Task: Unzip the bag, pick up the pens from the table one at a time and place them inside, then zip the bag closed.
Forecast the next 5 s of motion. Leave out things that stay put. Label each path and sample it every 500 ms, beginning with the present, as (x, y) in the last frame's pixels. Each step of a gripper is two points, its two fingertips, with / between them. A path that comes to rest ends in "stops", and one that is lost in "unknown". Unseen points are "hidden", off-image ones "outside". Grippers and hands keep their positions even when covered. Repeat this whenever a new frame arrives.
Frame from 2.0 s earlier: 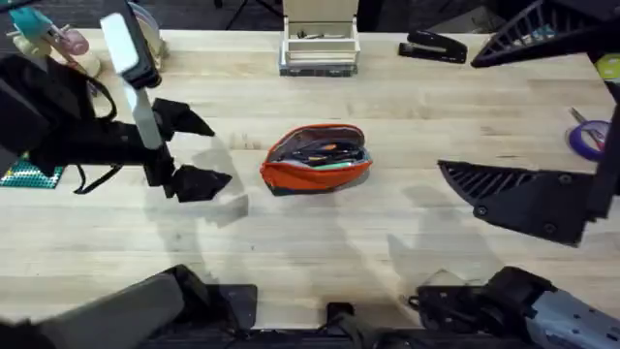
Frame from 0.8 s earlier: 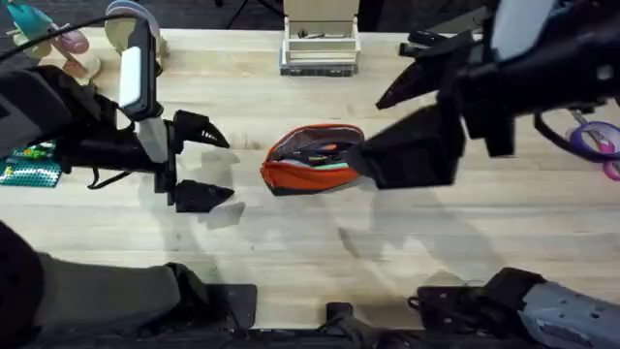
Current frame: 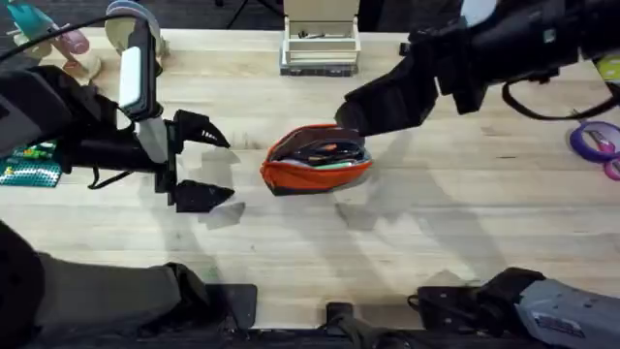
right gripper: (345, 98)/(336, 120) (336, 109)/(327, 130) (282, 147)/(276, 158) (239, 180)/(235, 188) (228, 180)/(222, 188) (227, 174)/(221, 181) (226, 175)/(217, 182) (232, 174)/(221, 180) (249, 171)/(237, 176) (261, 170)/(252, 174) (266, 166)/(262, 169)

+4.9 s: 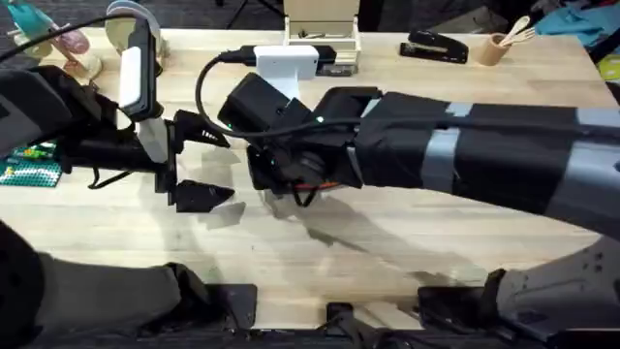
right gripper: (265, 171)/(262, 174) (269, 148)/(265, 151) (267, 147)/(261, 150) (255, 154)/(242, 158) (251, 153)/(236, 157) (247, 154)/(231, 157) (240, 161)/(222, 164) (235, 165)/(212, 169) (238, 168)/(211, 171) (252, 169)/(225, 171) (260, 169)/(245, 171)

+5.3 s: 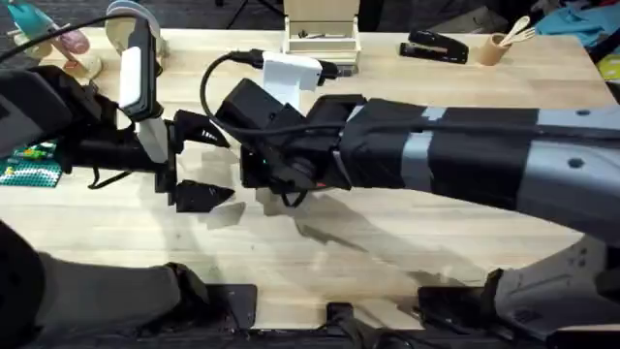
left gripper: (231, 146)/(234, 191) (231, 146)/(234, 191) (229, 145)/(234, 189) (229, 143)/(234, 188) (234, 143)/(239, 187) (241, 143)/(246, 186) (264, 141)/(267, 180) (273, 149)/(274, 162) (274, 150)/(274, 157) (276, 150)/(276, 157) (279, 150)/(279, 157)
right gripper: (263, 169)/(259, 171) (261, 165)/(256, 166) (260, 159)/(255, 161) (260, 154)/(255, 156) (261, 152)/(256, 154) (261, 152)/(256, 154) (261, 152)/(256, 154) (263, 151)/(258, 153) (274, 136)/(270, 138) (308, 133)/(304, 135) (355, 126)/(351, 129)

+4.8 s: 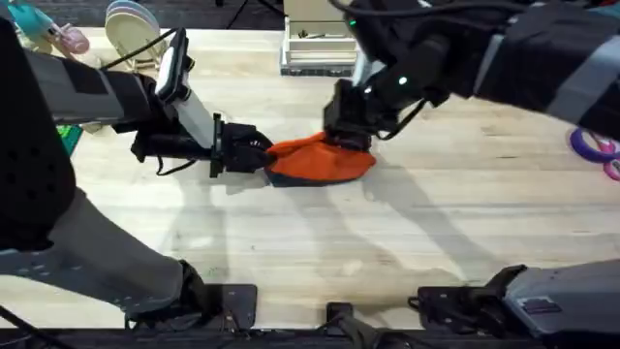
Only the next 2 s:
left gripper: (277, 150)/(277, 157) (283, 149)/(282, 156) (278, 150)/(278, 157) (276, 145)/(276, 164) (276, 137)/(277, 174)
right gripper: (331, 134)/(327, 136) (389, 115)/(387, 118) (407, 127)/(405, 130) (414, 114)/(412, 122) (413, 85)/(410, 102)

